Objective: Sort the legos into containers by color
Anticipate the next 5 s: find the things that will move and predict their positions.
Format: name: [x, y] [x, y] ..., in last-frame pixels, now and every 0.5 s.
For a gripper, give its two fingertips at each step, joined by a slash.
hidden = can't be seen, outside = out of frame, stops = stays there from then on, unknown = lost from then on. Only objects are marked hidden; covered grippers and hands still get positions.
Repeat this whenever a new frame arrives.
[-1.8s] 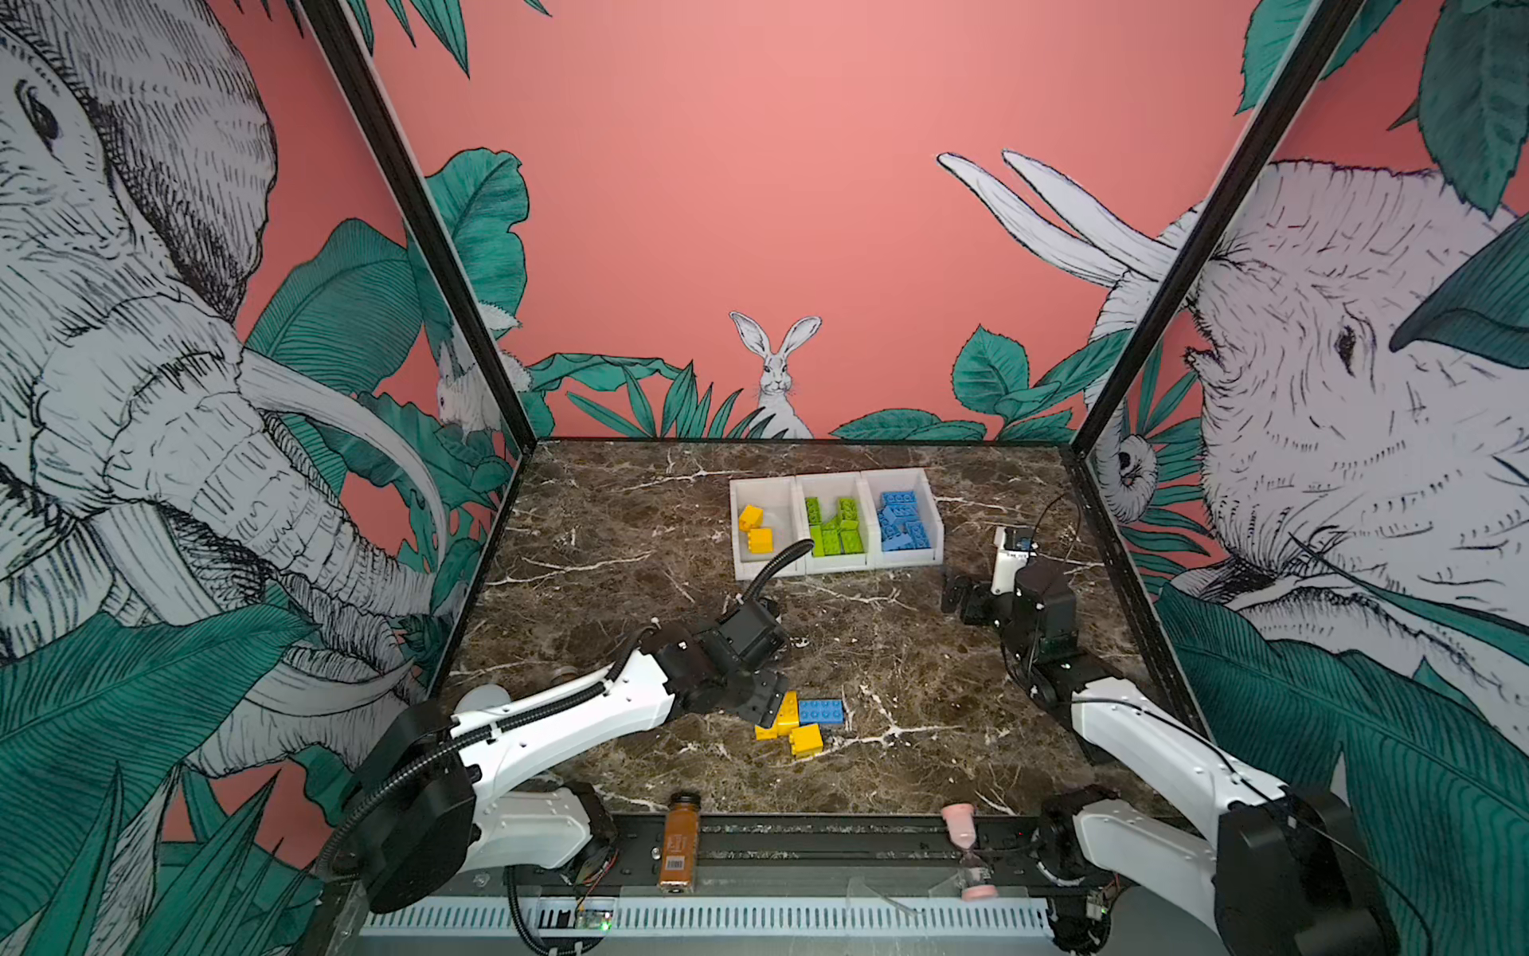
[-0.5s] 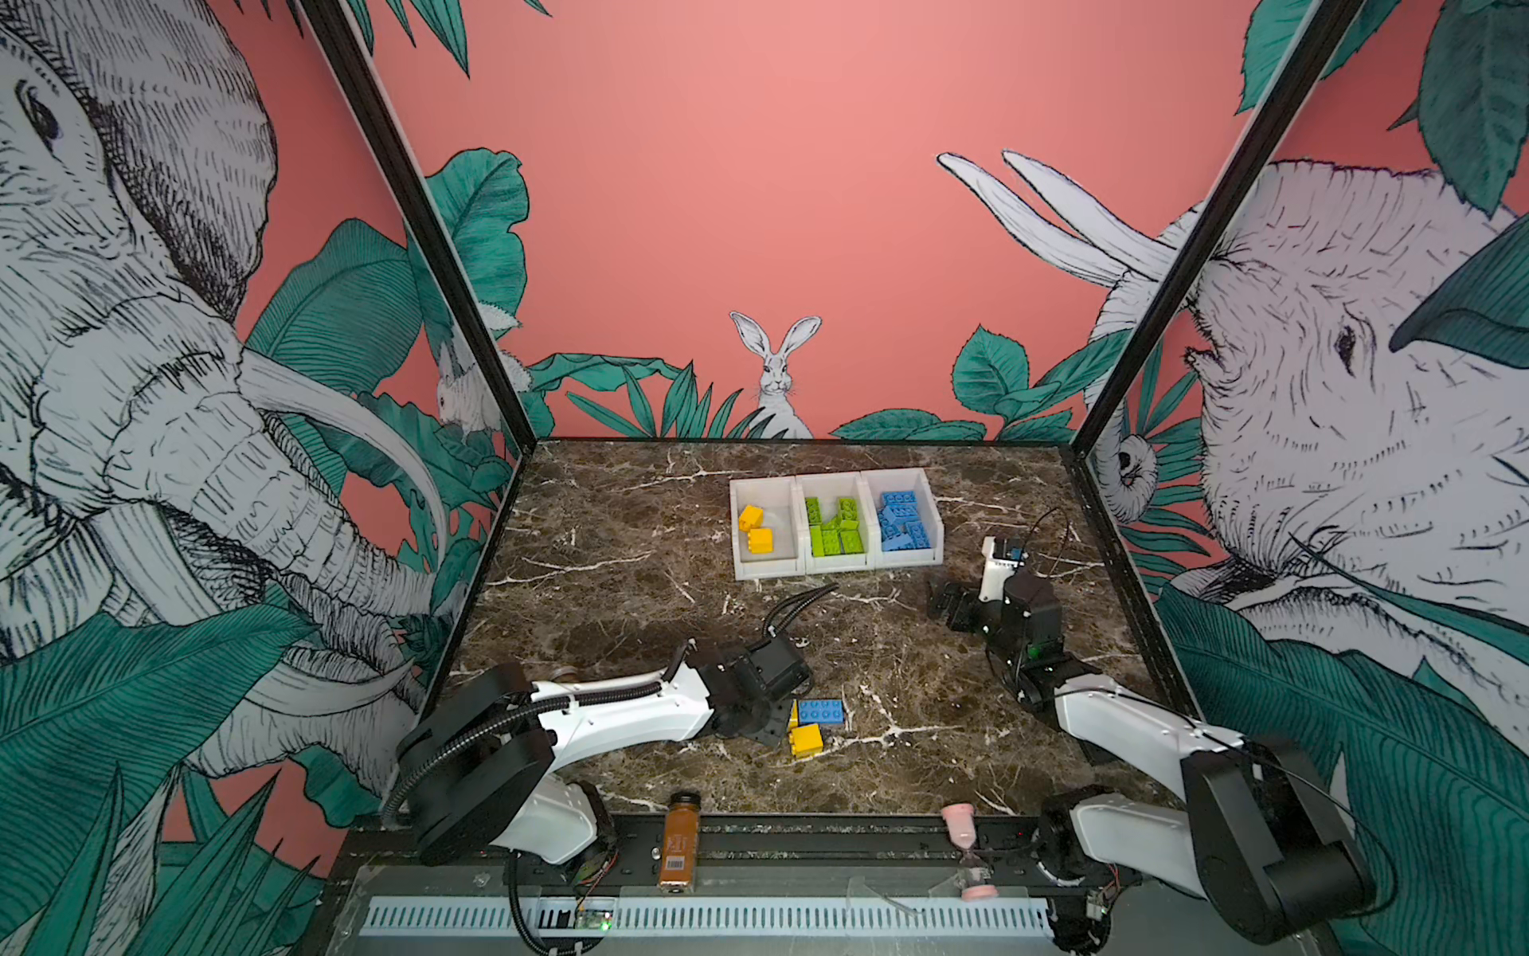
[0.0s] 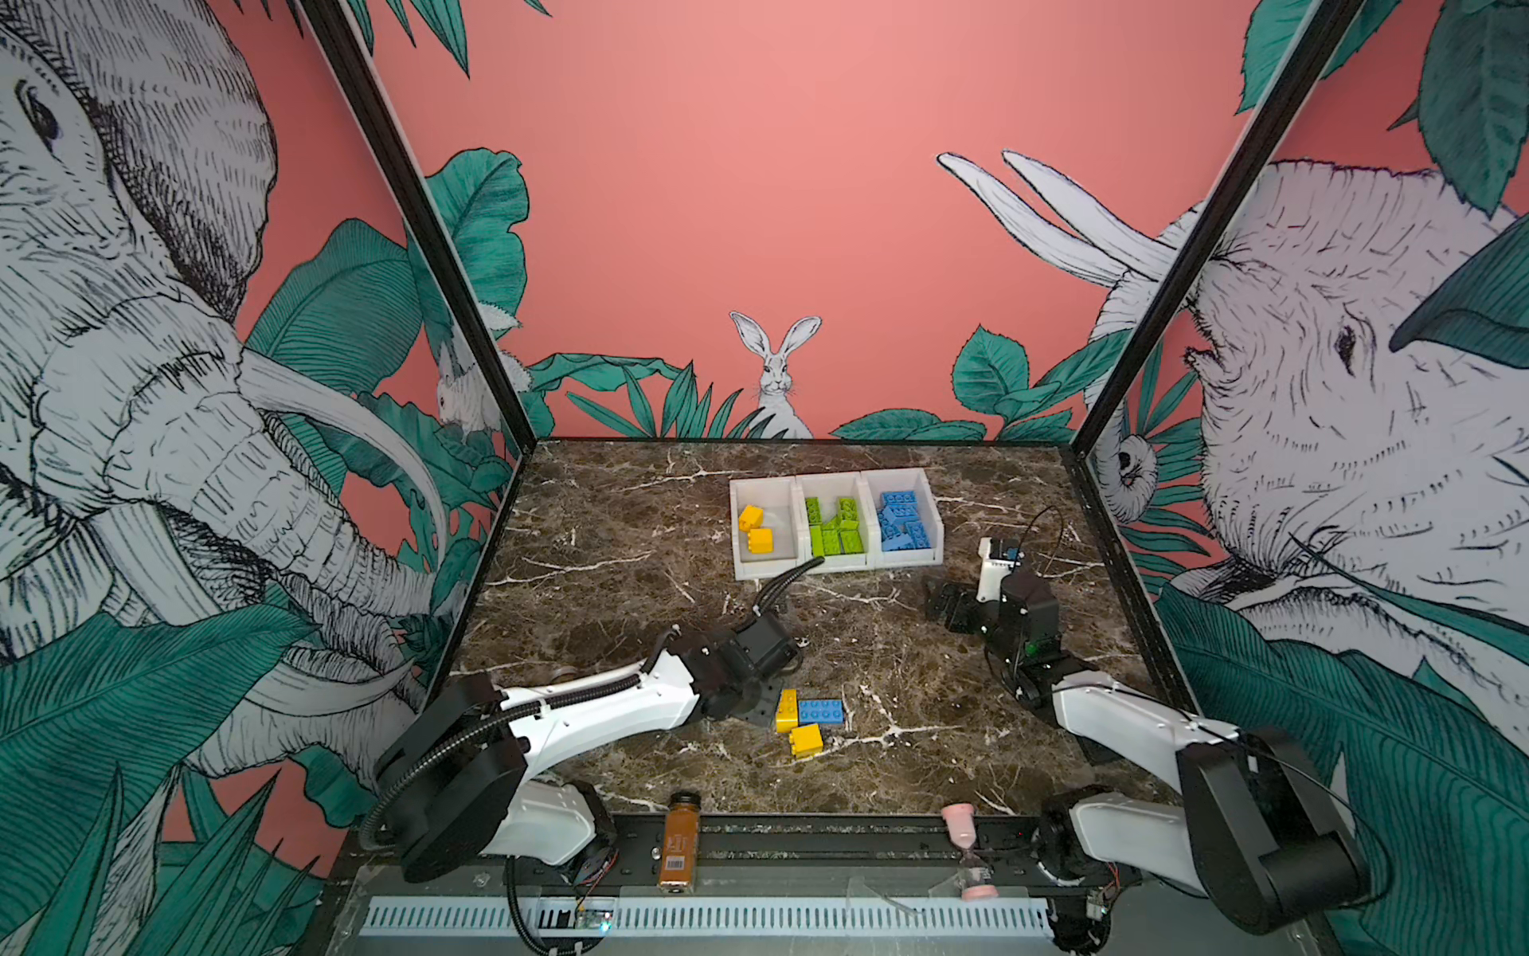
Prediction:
small yellow lego brick: hidden [743, 617] [743, 617] hidden hidden hidden hidden hidden [776, 550] stops
robot's left gripper: [749, 690]/[769, 697] [774, 539]/[797, 552] [738, 577]/[777, 602] [738, 608]/[771, 632] [745, 613]/[764, 627] [745, 608]/[759, 618] [753, 516]/[768, 525] [764, 513]/[783, 525] [763, 527]/[796, 550] [784, 710]/[810, 751] [808, 721]/[829, 761]

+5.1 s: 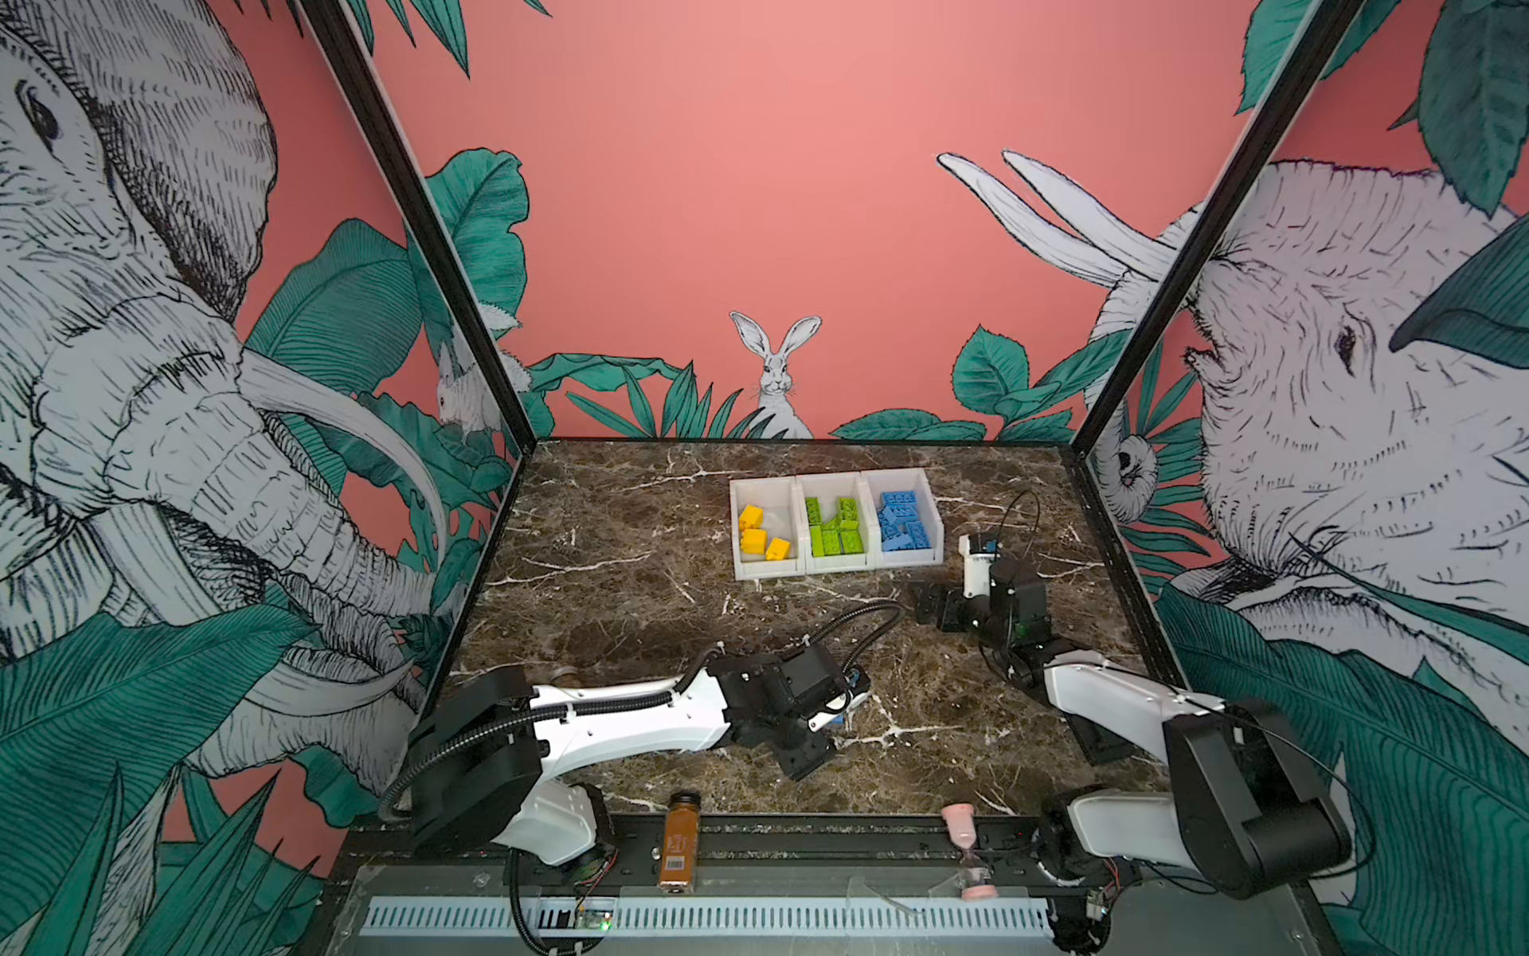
small yellow lego brick: hidden hidden [817, 741] hidden hidden [796, 578] hidden hidden [779, 519] stops
robot's left gripper: [809, 724]/[829, 761] [812, 731]/[831, 765] [803, 729]/[823, 764] [810, 738]/[826, 768] [813, 732]/[824, 749] [792, 619]/[806, 632] [777, 511]/[790, 520] [766, 498]/[798, 520] [803, 572]/[828, 614] [809, 636]/[829, 681] [684, 592]/[738, 610]
robot's right gripper: [910, 586]/[959, 587] [910, 586]/[959, 587] [909, 587]/[958, 587] [908, 587]/[957, 587] [906, 584]/[954, 584] [906, 586]/[954, 586] [908, 581]/[957, 581] [909, 581]/[958, 581] [910, 581]/[959, 581] [918, 581]/[968, 575] [841, 686]/[868, 652]

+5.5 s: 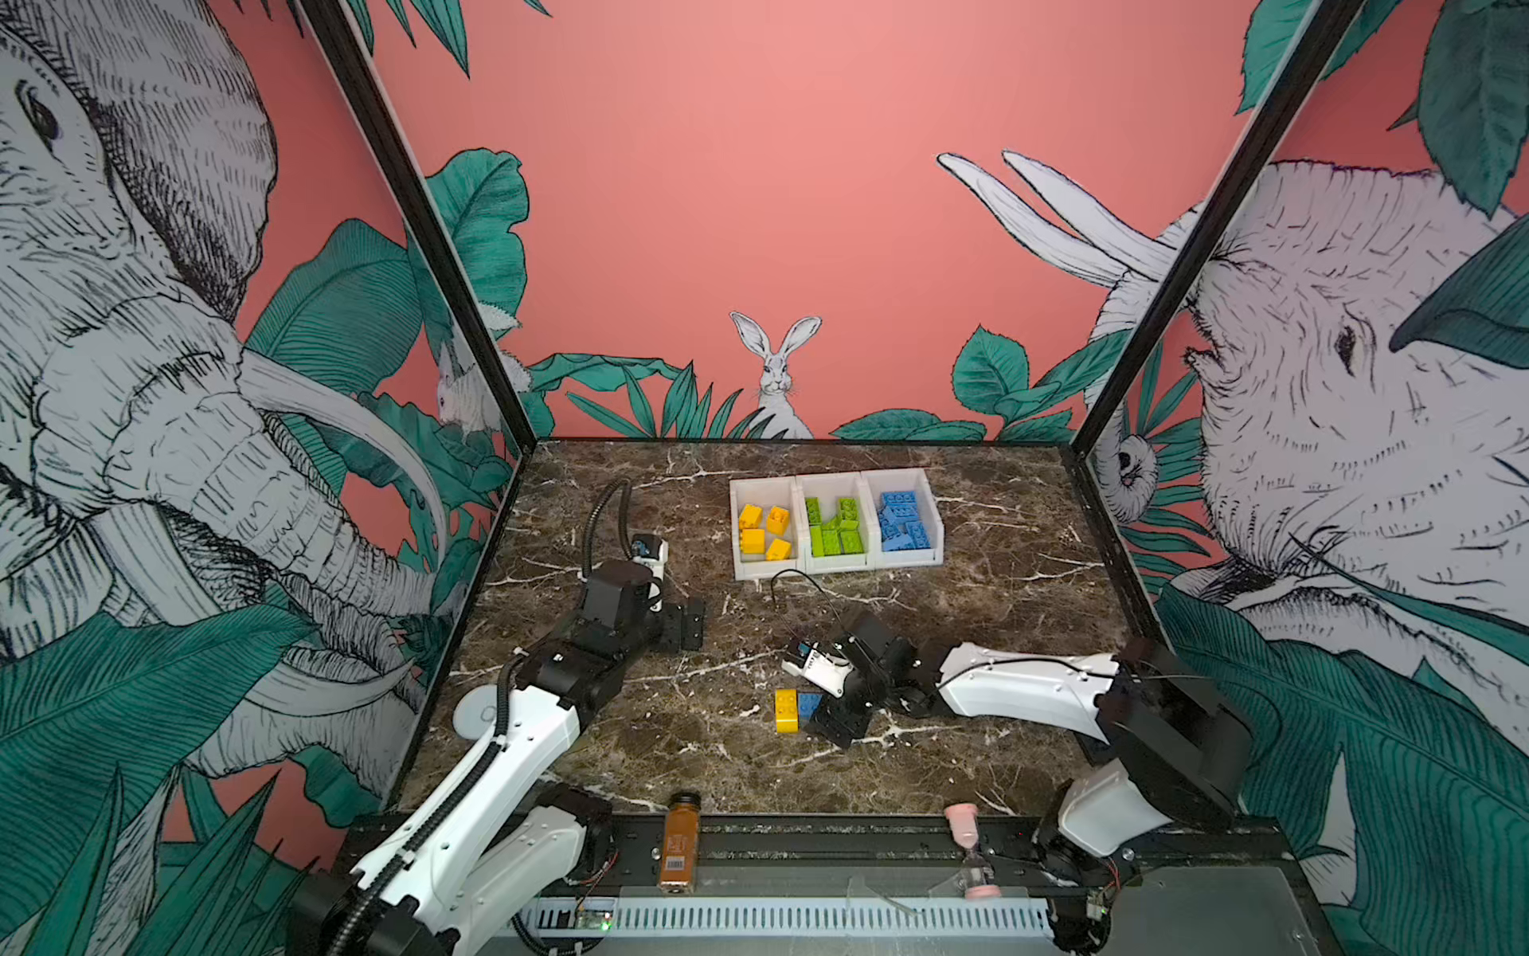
long blue lego brick: [819, 705] [817, 698] [841, 650] [908, 535] [899, 512] stops
robot's left gripper: [647, 597]/[705, 603] [643, 599]/[702, 604] [649, 598]/[707, 608] [672, 616]/[726, 627] [672, 619]/[726, 633] [698, 641]/[750, 657] [750, 687]/[801, 711] [767, 699]/[808, 715] [770, 701]/[800, 712] [773, 700]/[798, 709] [772, 697]/[788, 702]
robot's right gripper: [808, 730]/[827, 686] [811, 713]/[825, 685] [832, 659]/[843, 648] [892, 536]/[906, 532] [898, 499]/[912, 497] [904, 515]/[941, 511] [937, 602]/[983, 608] [944, 589]/[993, 601] [942, 593]/[991, 605] [933, 593]/[980, 603] [932, 593]/[979, 603]

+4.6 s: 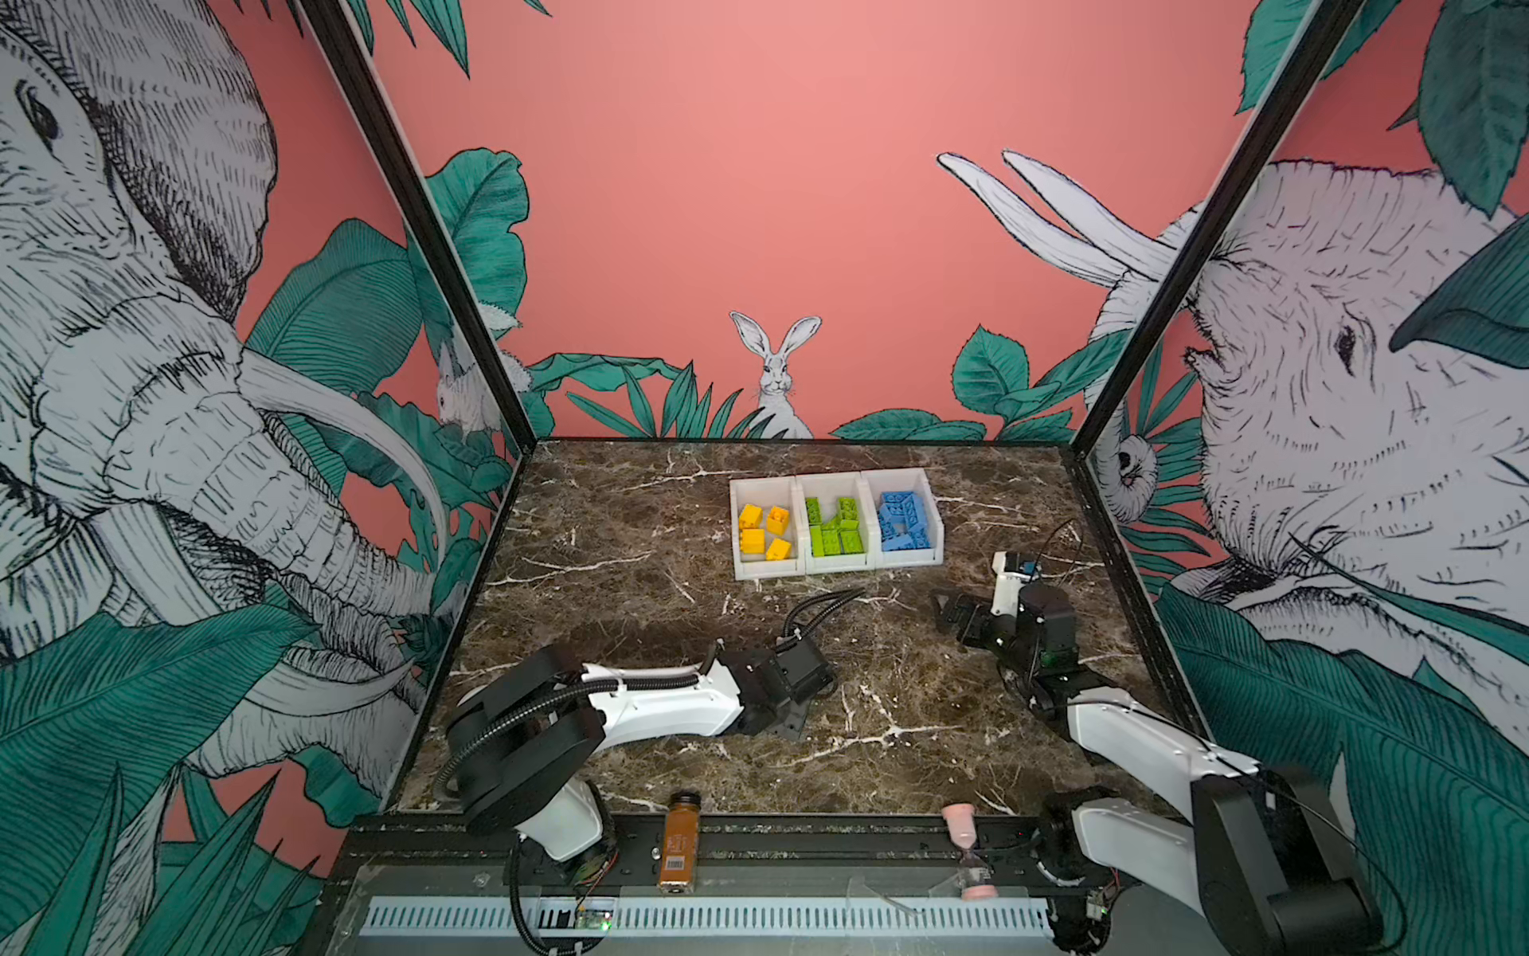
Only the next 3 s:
robot's left gripper: [771, 701]/[796, 711] [768, 690]/[785, 696] [759, 557]/[776, 563] [769, 508]/[784, 514] [702, 488]/[753, 505] [564, 574]/[626, 572] [579, 580]/[636, 579]
robot's right gripper: [932, 593]/[979, 603] [932, 593]/[978, 603] [927, 597]/[972, 606] [927, 594]/[973, 601] [945, 581]/[996, 588] [1009, 578]/[1070, 590] [985, 577]/[1043, 580]

